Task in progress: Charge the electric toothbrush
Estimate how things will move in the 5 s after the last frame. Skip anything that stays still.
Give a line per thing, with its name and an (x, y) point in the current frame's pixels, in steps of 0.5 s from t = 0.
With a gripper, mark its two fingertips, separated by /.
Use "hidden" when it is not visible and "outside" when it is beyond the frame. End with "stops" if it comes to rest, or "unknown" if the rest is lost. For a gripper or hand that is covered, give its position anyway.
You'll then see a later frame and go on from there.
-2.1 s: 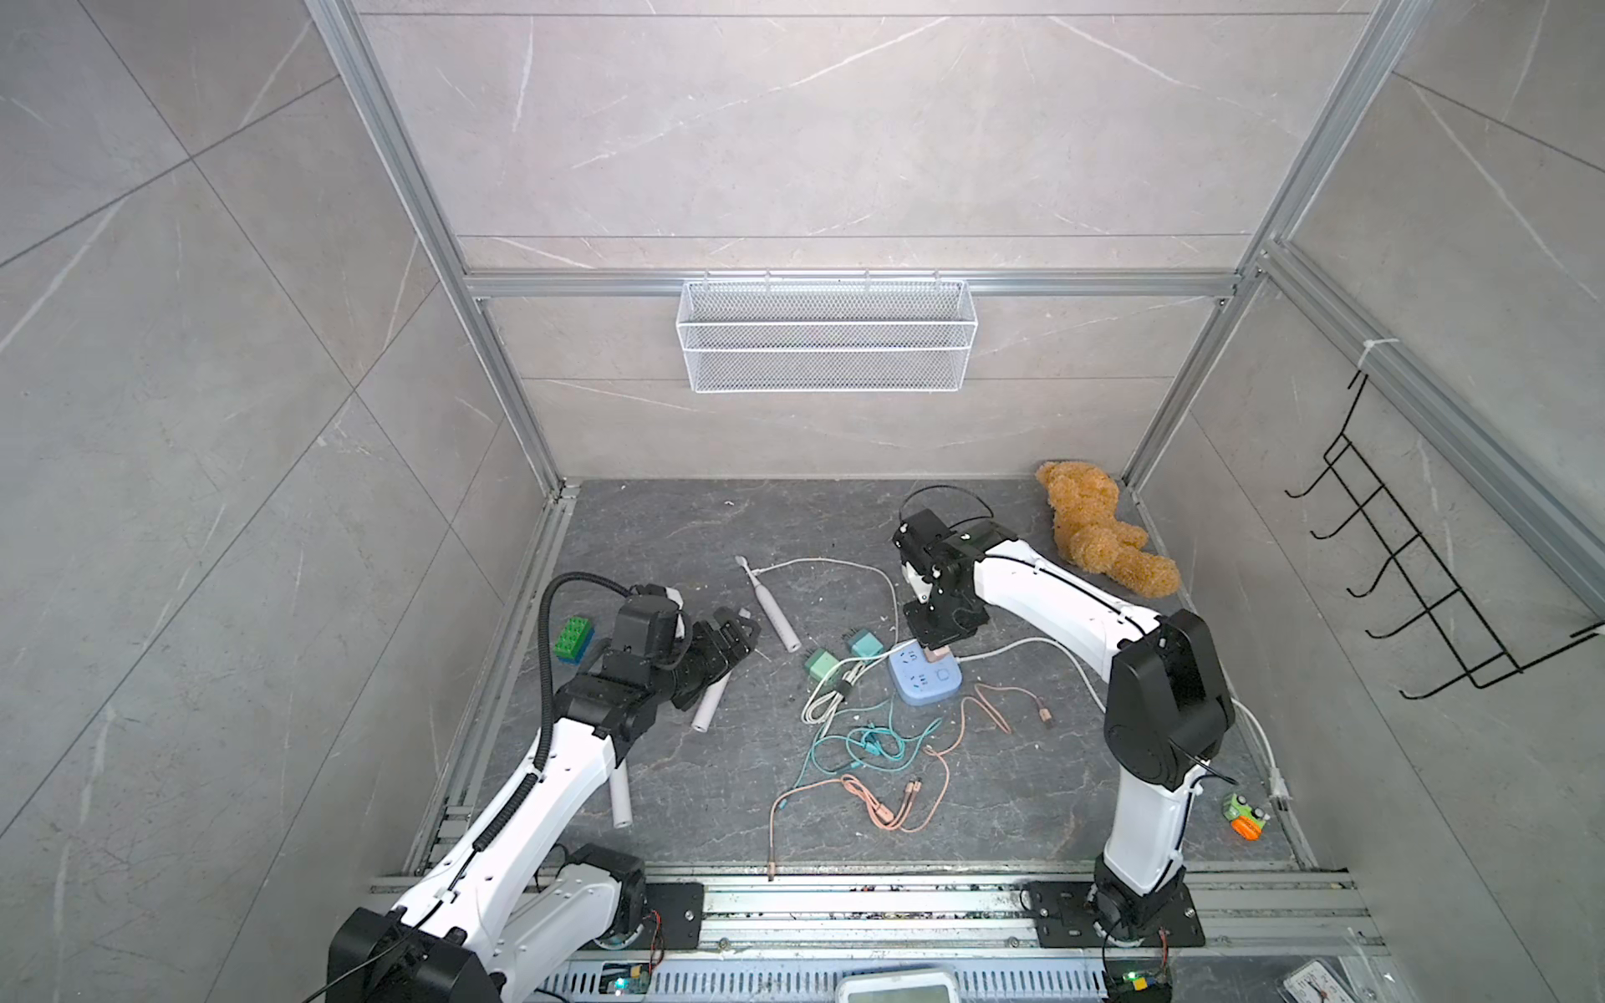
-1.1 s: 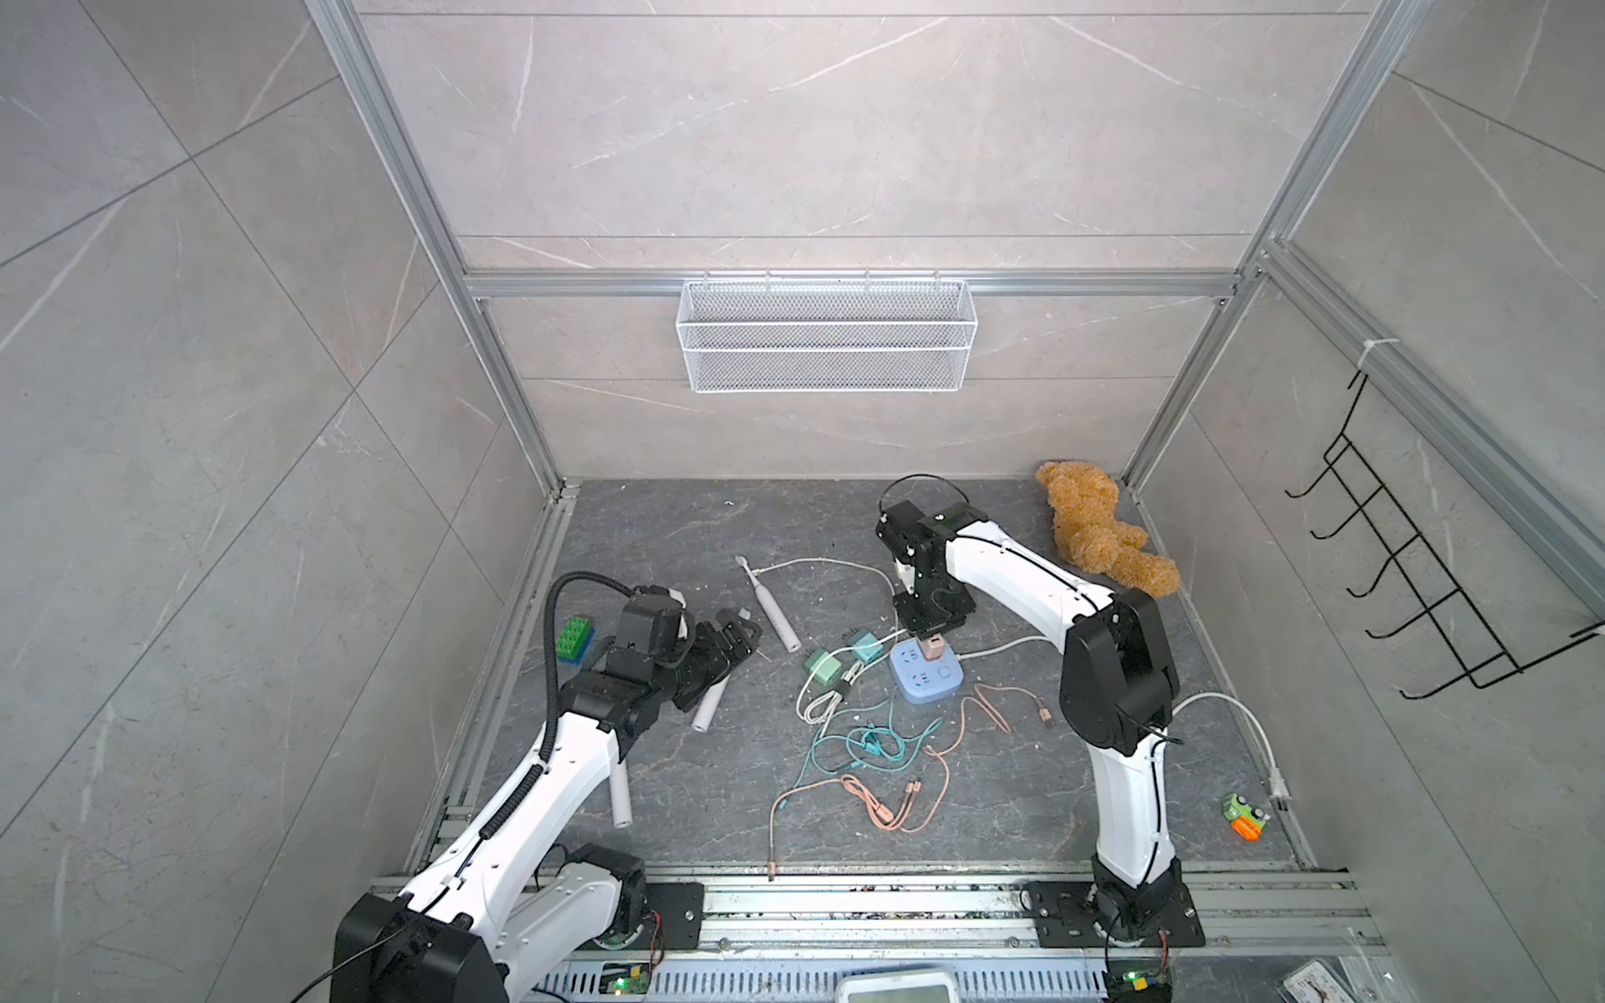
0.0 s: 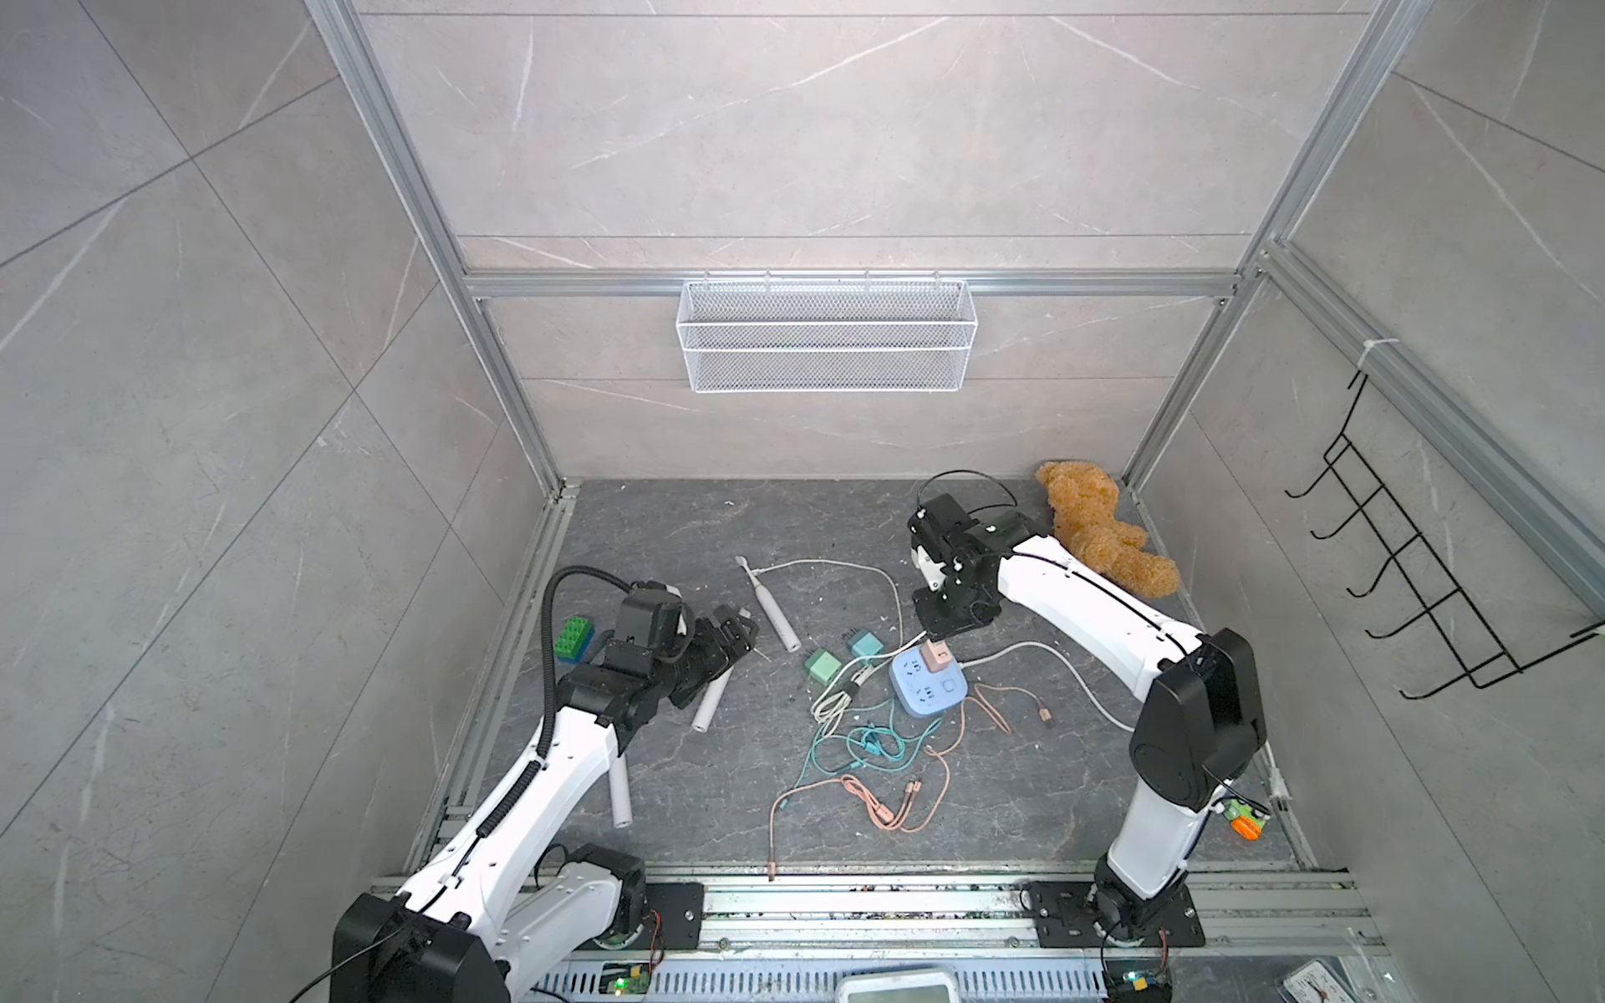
robot's left gripper: (711, 666)/(755, 627) (711, 667)/(754, 628) (711, 668)/(755, 629) (711, 668)/(755, 629) (702, 672)/(748, 631) (656, 675)/(701, 628) (642, 680)/(685, 629) (640, 682)/(683, 631) (642, 684)/(684, 633) (625, 687)/(671, 638) (621, 690)/(667, 641)
robot's right gripper: (929, 632)/(955, 623) (928, 637)/(953, 628) (916, 669)/(971, 649) (894, 623)/(951, 612) (888, 584)/(940, 574) (785, 560)/(814, 531) (767, 586)/(786, 556) (773, 584)/(789, 554) (784, 574)/(787, 567) (809, 575)/(810, 574) (816, 564)/(827, 548)

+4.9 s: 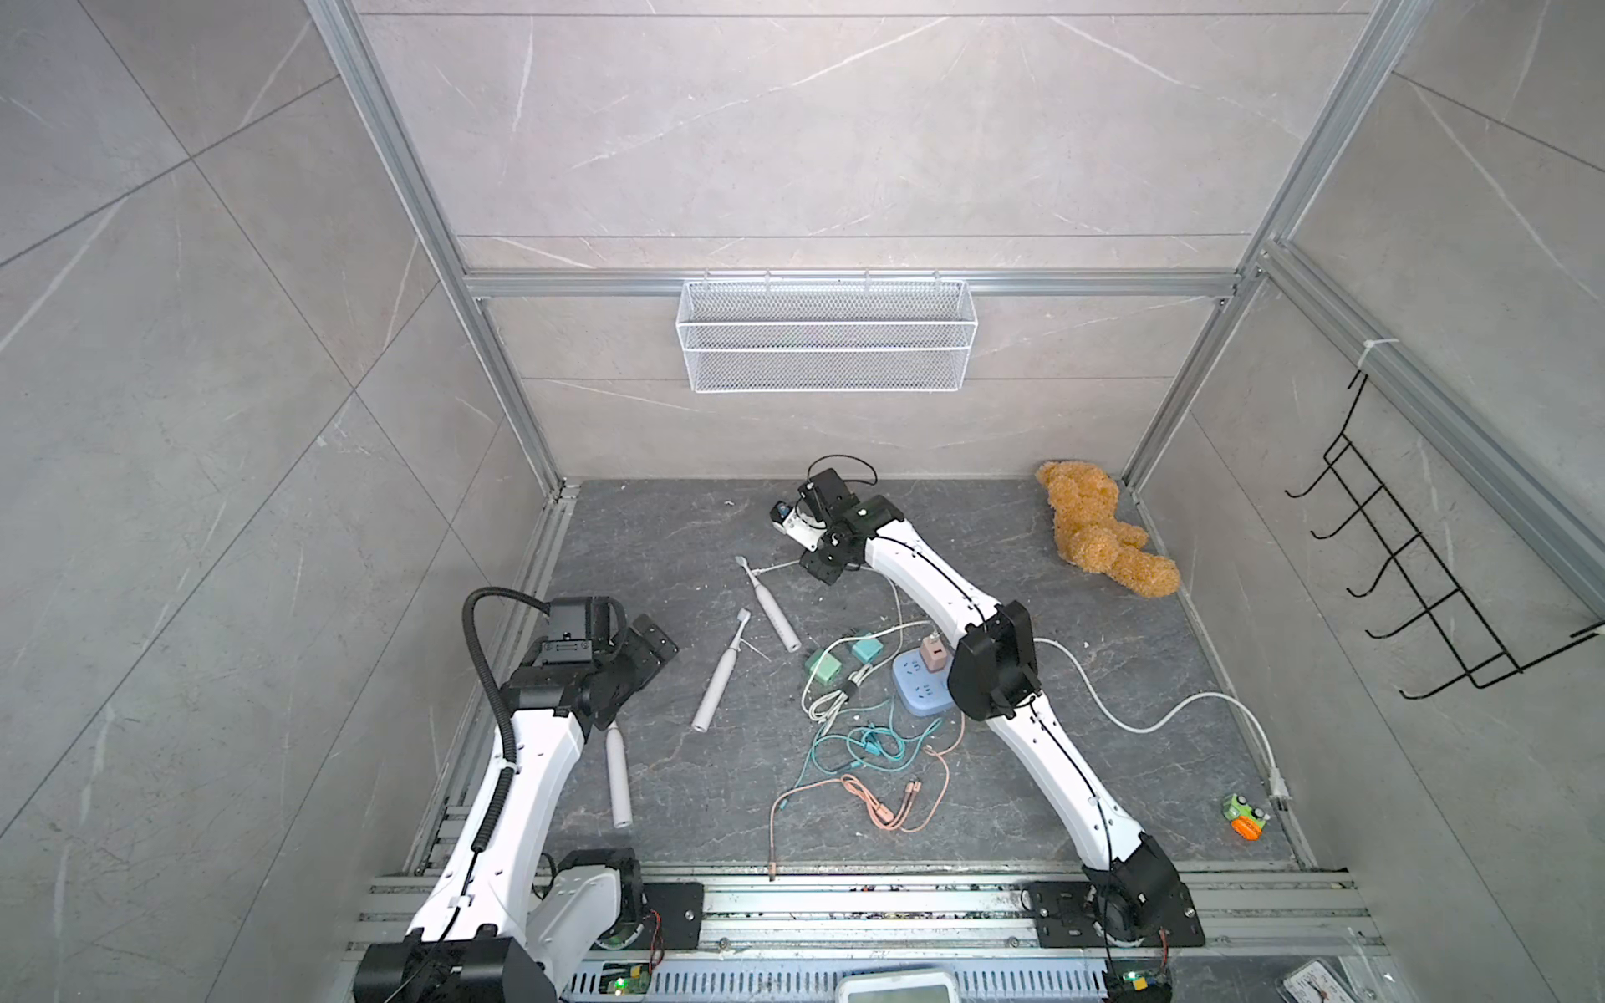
robot's left gripper: (621, 690)/(667, 641) (622, 690)/(668, 641) (622, 690)/(667, 640) (624, 689)/(669, 640) (627, 687)/(672, 637) (646, 675)/(685, 625) stops
robot's right gripper: (815, 566)/(824, 551) (838, 570)/(852, 551) (849, 580)/(862, 566) (867, 583)/(870, 580) (889, 603)/(890, 602) (872, 564)/(872, 564) (818, 591)/(830, 575) (777, 584)/(790, 564) (777, 603)/(787, 581) (782, 605)/(788, 590) (787, 598)/(788, 596)

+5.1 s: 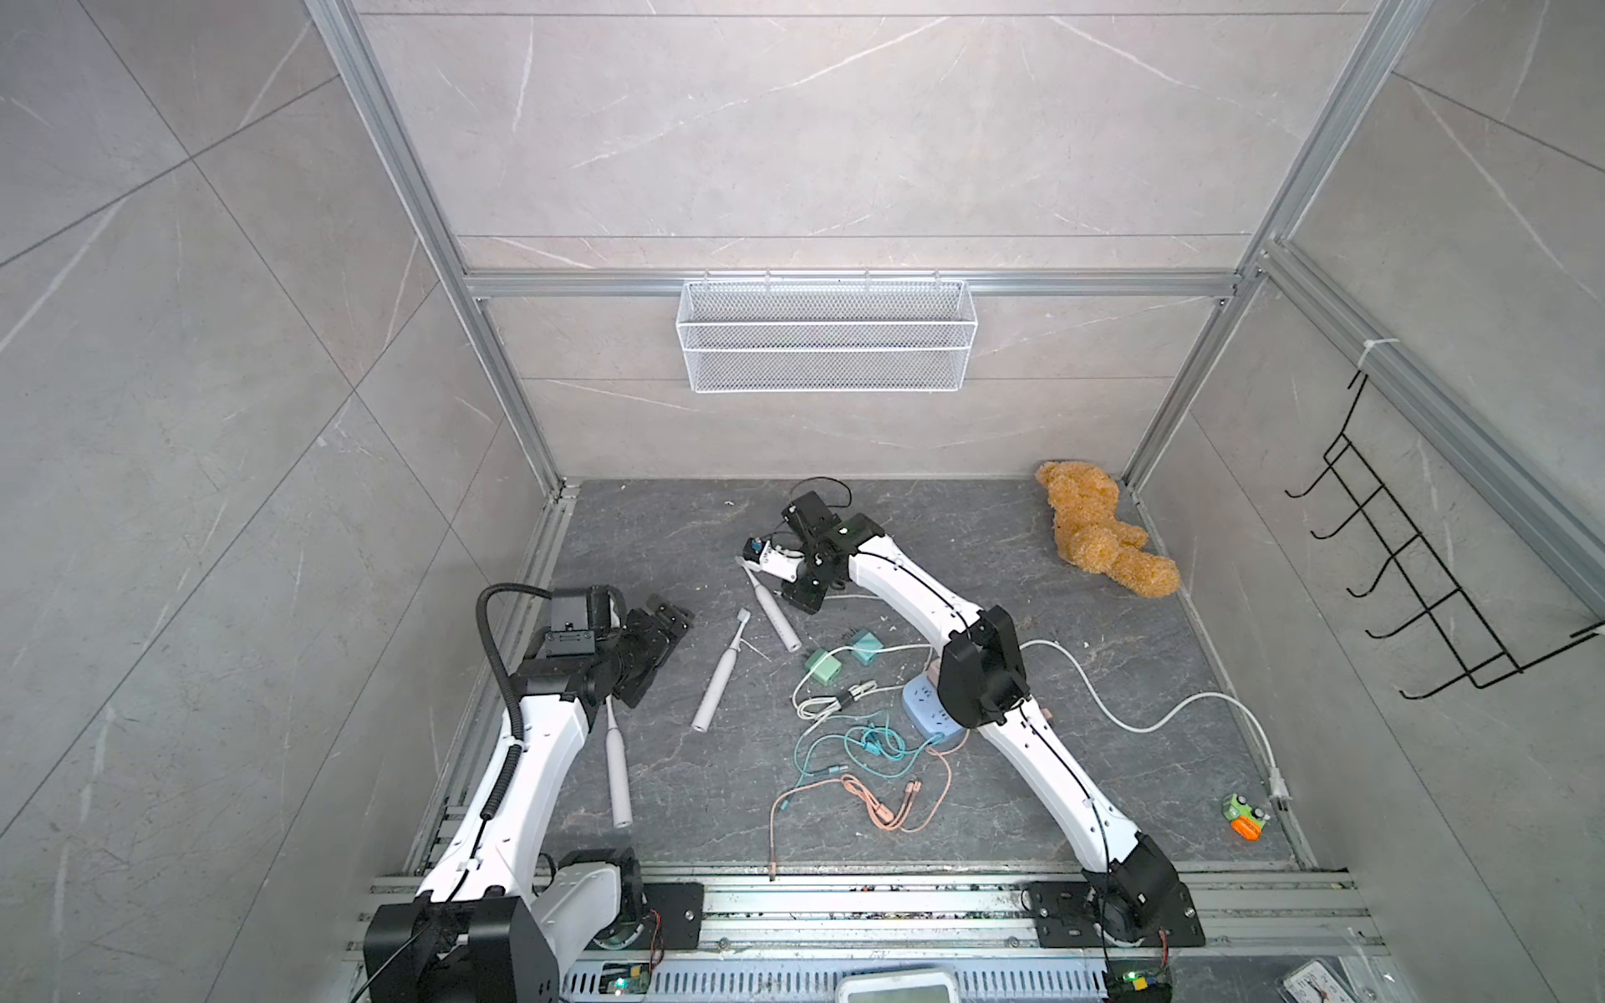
robot's left gripper: (655, 666)/(690, 615) (656, 667)/(690, 616) (656, 667)/(690, 616) (656, 668)/(691, 617) (664, 672)/(695, 619) (716, 642)/(752, 598) (744, 646)/(783, 608) (757, 634)/(793, 603) (762, 632)/(791, 608) (771, 624)/(790, 610) (776, 622)/(788, 613)
robot's right gripper: (787, 598)/(788, 596) (786, 599)/(789, 593) (787, 597)/(788, 595) (801, 582)/(802, 580) (807, 549)/(808, 547) (834, 589)/(836, 588) (843, 608)/(845, 607) stops

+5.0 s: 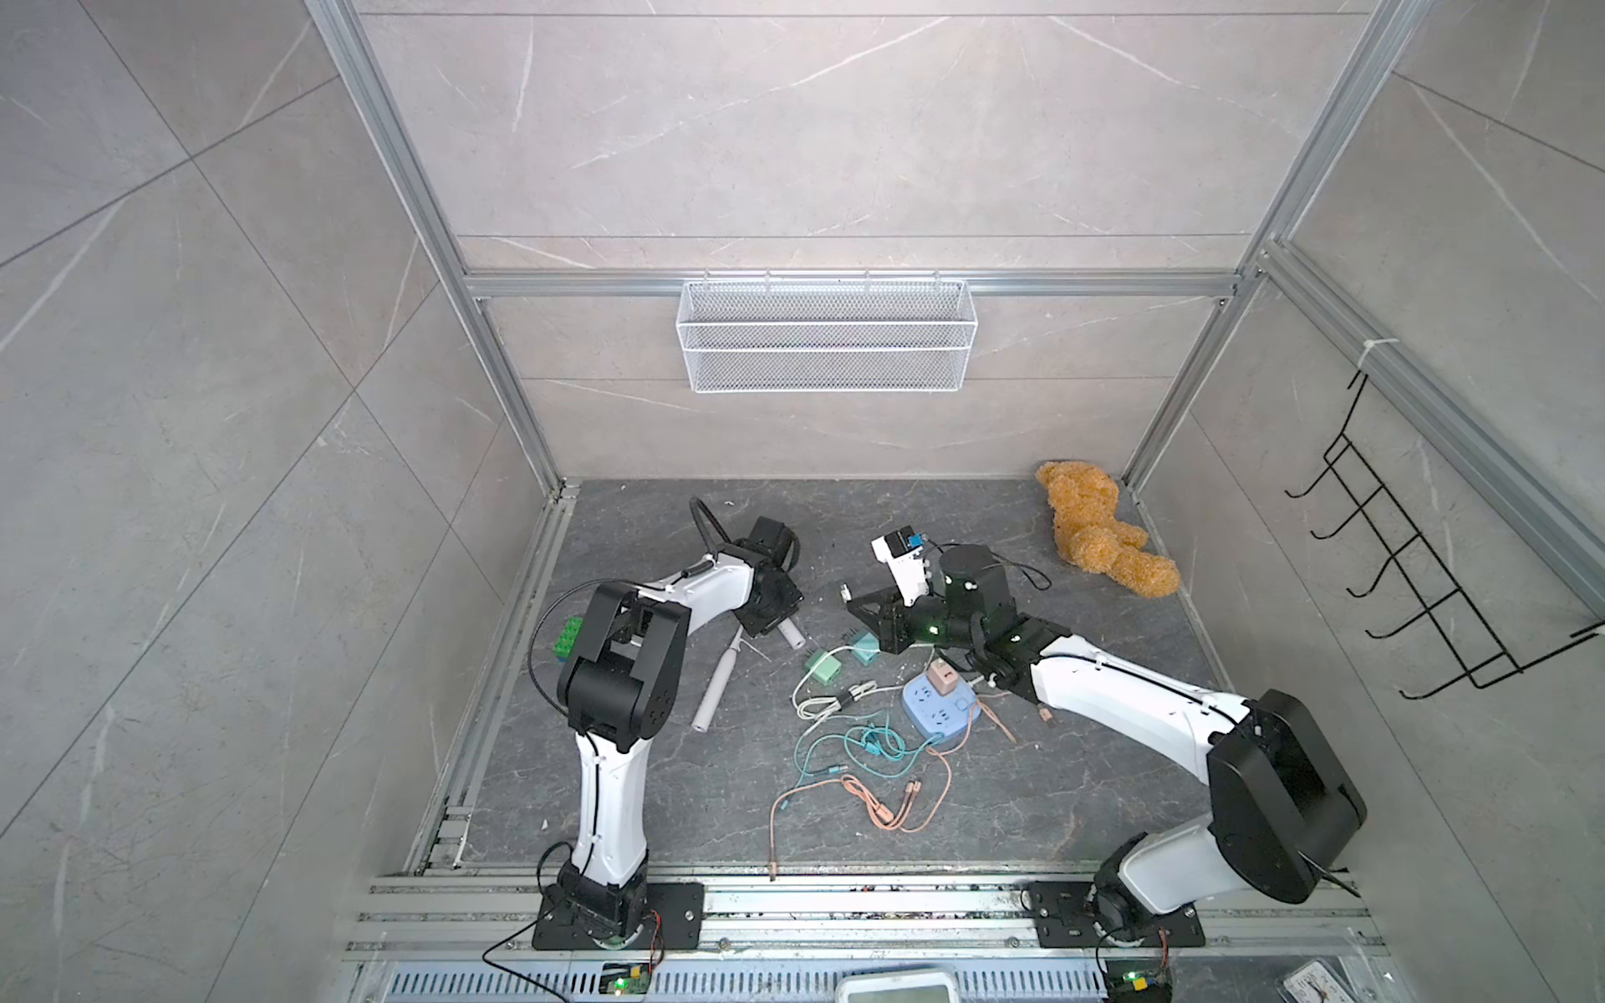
white electric toothbrush: (772, 609) (765, 607) (754, 591) (752, 587) (755, 591) (758, 595) (755, 602) (715, 621) (671, 629) stops
white charging cable: (868, 659) (868, 659) (861, 665) (856, 669) (854, 672) (851, 676) stops
robot's left gripper: (776, 622)/(788, 613) (765, 620)/(776, 612) (753, 581)/(763, 571) (761, 595)/(770, 585) (768, 601)/(778, 591) (770, 605)/(780, 596) (772, 609)/(782, 601) (717, 625)/(727, 615) (675, 644)/(685, 633) stops
robot's right gripper: (849, 605)/(850, 605) (844, 611)/(846, 610) (825, 616)/(827, 615) (805, 644)/(806, 644) (802, 646)/(804, 645) (802, 646)/(803, 645) (798, 650)/(799, 649) (801, 658)/(814, 642) (774, 648)/(781, 625) (780, 687)/(779, 664) (782, 700)/(777, 677)

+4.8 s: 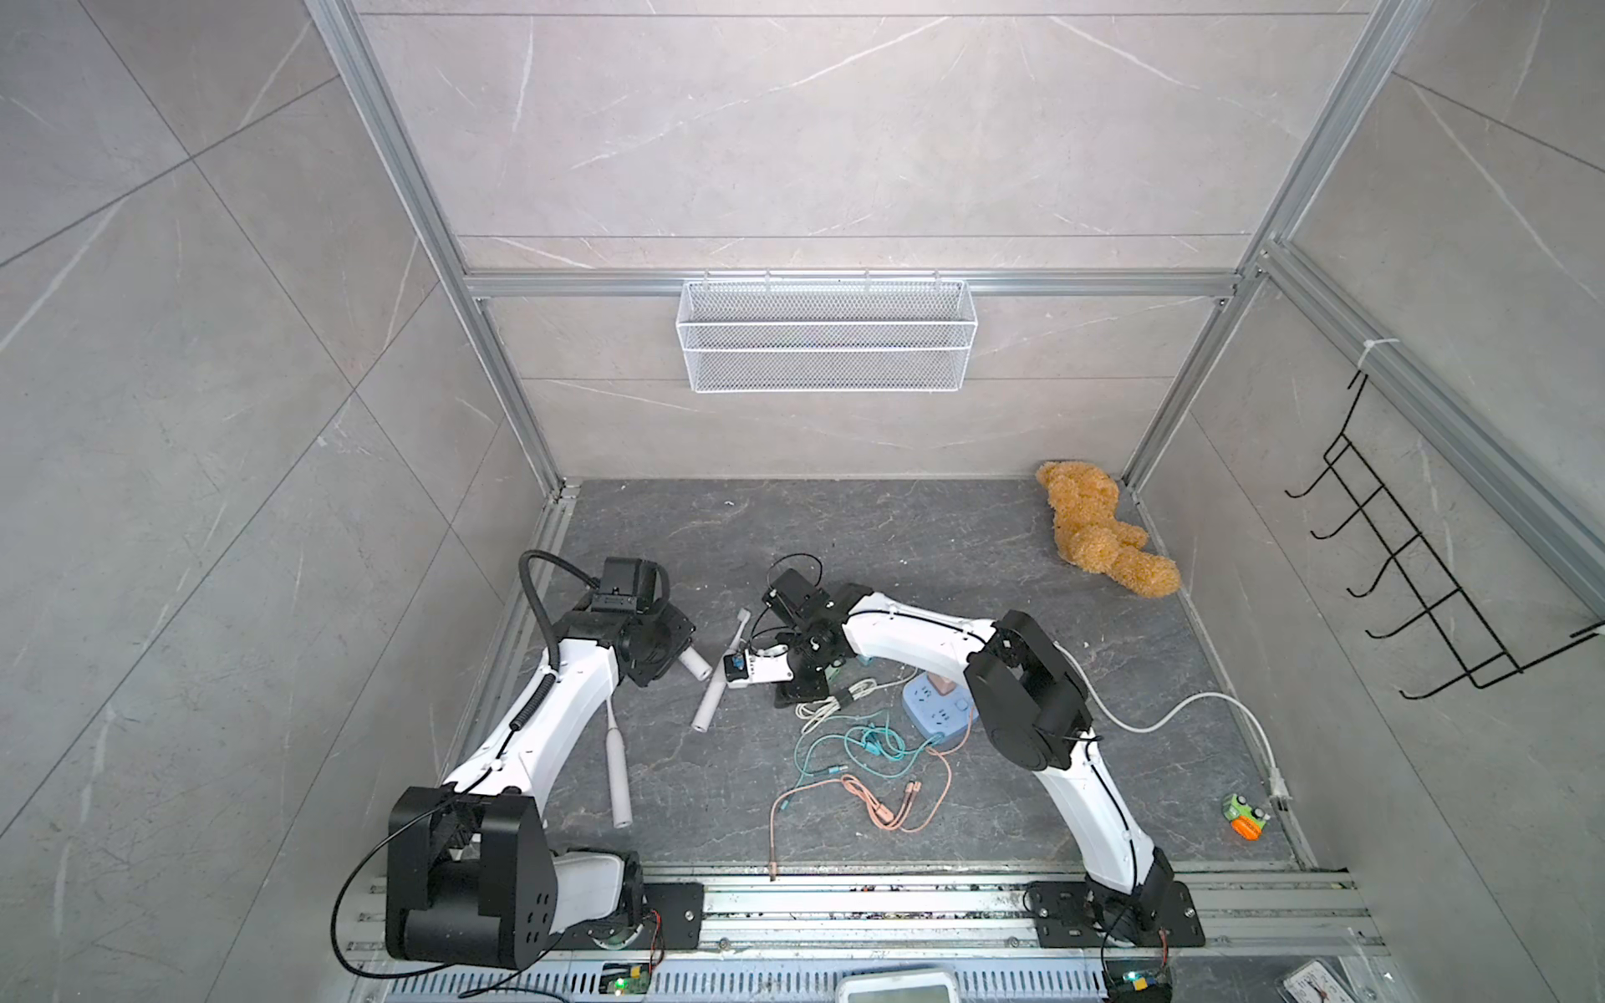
white electric toothbrush: (667, 637) (667, 637) (665, 637) (665, 637) (665, 638) (668, 636) (688, 624) stops
robot's left gripper: (674, 648)/(684, 637) (673, 648)/(683, 636) (672, 647)/(682, 635) (671, 646)/(681, 635) (671, 646)/(681, 634) (674, 648)/(682, 636) (700, 641)/(708, 628) stops
robot's right gripper: (780, 705)/(776, 682) (783, 686)/(779, 668) (787, 681)/(784, 667) (783, 681)/(781, 669) (774, 678)/(774, 676) (772, 648)/(772, 645) (763, 674)/(764, 671) stops

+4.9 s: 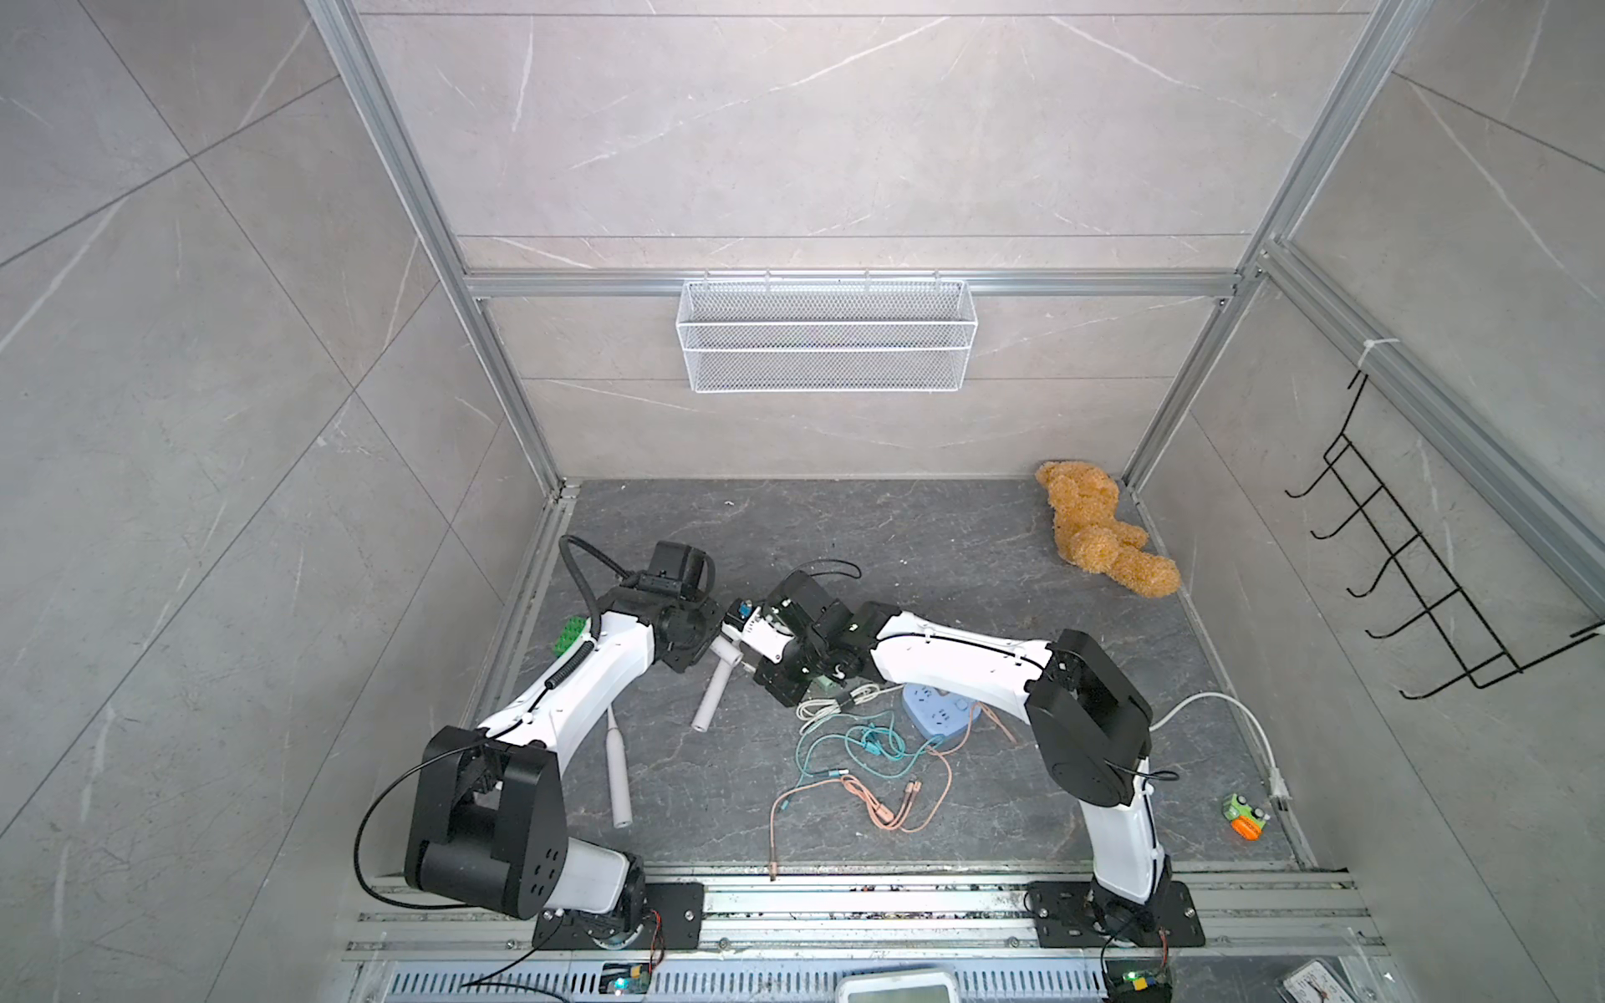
white electric toothbrush: (695, 624) (690, 624) (700, 569) (723, 552) (741, 538) stops
robot's left gripper: (705, 639)/(714, 627) (703, 633)/(712, 622) (717, 581)/(717, 572) (749, 540)/(746, 533) (753, 549)/(750, 542) stops
robot's right gripper: (757, 679)/(758, 677) (774, 674)/(776, 672) (780, 651)/(780, 650) (789, 630)/(790, 630) stops

